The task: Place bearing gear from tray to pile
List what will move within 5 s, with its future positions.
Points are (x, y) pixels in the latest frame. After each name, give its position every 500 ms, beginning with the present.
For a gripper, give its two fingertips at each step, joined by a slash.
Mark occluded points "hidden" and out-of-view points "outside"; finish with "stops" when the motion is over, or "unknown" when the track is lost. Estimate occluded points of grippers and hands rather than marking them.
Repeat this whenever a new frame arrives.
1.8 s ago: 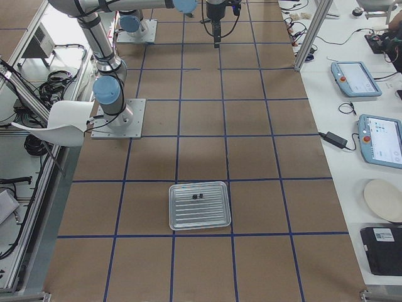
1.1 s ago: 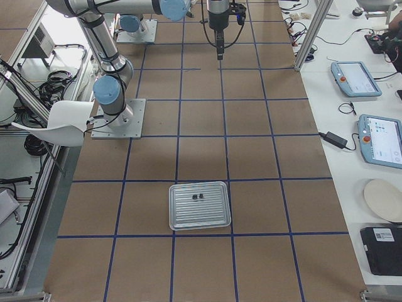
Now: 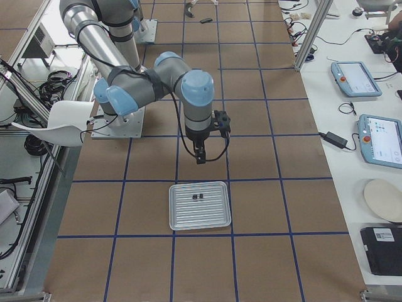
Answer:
small black bearing gear: (201, 196) hidden hidden hidden (203, 200) (208, 172) (217, 125) (220, 92) hidden hidden hidden
robot's right gripper: (197, 141)/(200, 162) (203, 180)/(205, 201) (201, 189)/(200, 209) (199, 192)/(198, 207) (200, 197)/(200, 201) (208, 173)/(207, 178) (217, 118)/(217, 122) (220, 85)/(219, 88) (220, 65)/(219, 68) (219, 61)/(217, 66) (228, 70)/(224, 83)

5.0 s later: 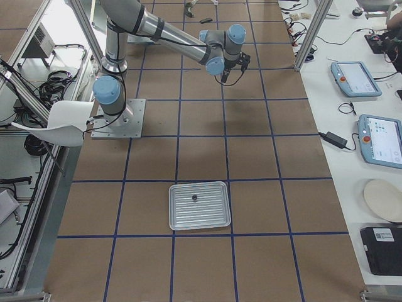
small black bearing gear: hidden hidden (214, 69) (214, 69) (214, 69) (214, 69) (214, 69) (215, 51) (216, 32) (216, 21) hidden
small black bearing gear: (195, 197) (195, 197) (195, 197) (195, 197) hidden hidden hidden hidden hidden (216, 92) (216, 66)
robot's left gripper: outside outside/(216, 7) (214, 38)/(218, 47) (209, 56)/(213, 66) (212, 61)/(215, 71) (213, 63)/(215, 72) (213, 67)/(213, 71) (215, 62)/(216, 65) (216, 38)/(217, 41) (210, 12)/(211, 15) (205, 8)/(205, 11)
robot's right gripper: (228, 70)/(224, 82) (226, 109)/(226, 124) (209, 152)/(215, 170) (198, 186)/(206, 203) (194, 191)/(200, 206) (193, 195)/(197, 205) (194, 198)/(196, 203) (196, 189)/(198, 194) (210, 135)/(211, 139) (218, 87)/(217, 90) (218, 63)/(217, 66)

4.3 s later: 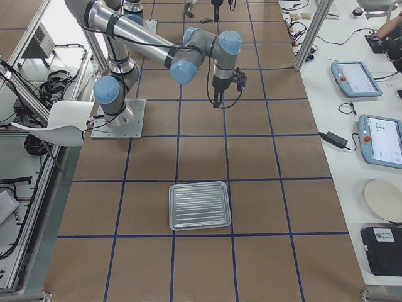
small black bearing gear: (215, 106) (217, 72) (215, 63) (215, 63) (216, 64) (217, 65) (217, 65) (217, 65) (218, 66) hidden hidden
robot's left gripper: (214, 21)/(215, 23) (206, 8)/(206, 10) (206, 8)/(207, 12) outside/(216, 5) (222, 4)/(223, 12) (222, 25)/(224, 34) (218, 48)/(220, 58) (215, 58)/(218, 68) (217, 63)/(219, 70) (218, 64)/(219, 66) (225, 43)/(226, 45)
robot's right gripper: (215, 104)/(215, 108) (219, 70)/(218, 73) (216, 60)/(215, 63) (218, 57)/(215, 65) (229, 43)/(226, 55) (219, 34)/(217, 45) (219, 33)/(219, 45) stops

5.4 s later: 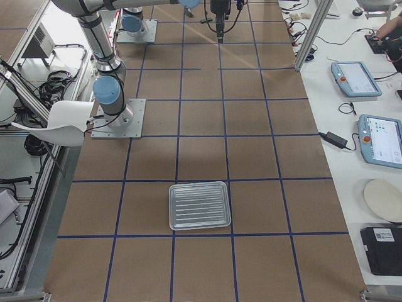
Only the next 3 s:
robot's left gripper: (226, 18)/(226, 20) (216, 2)/(216, 3) (210, 6)/(210, 8) (208, 7)/(208, 10) outside/(214, 2) outside outside

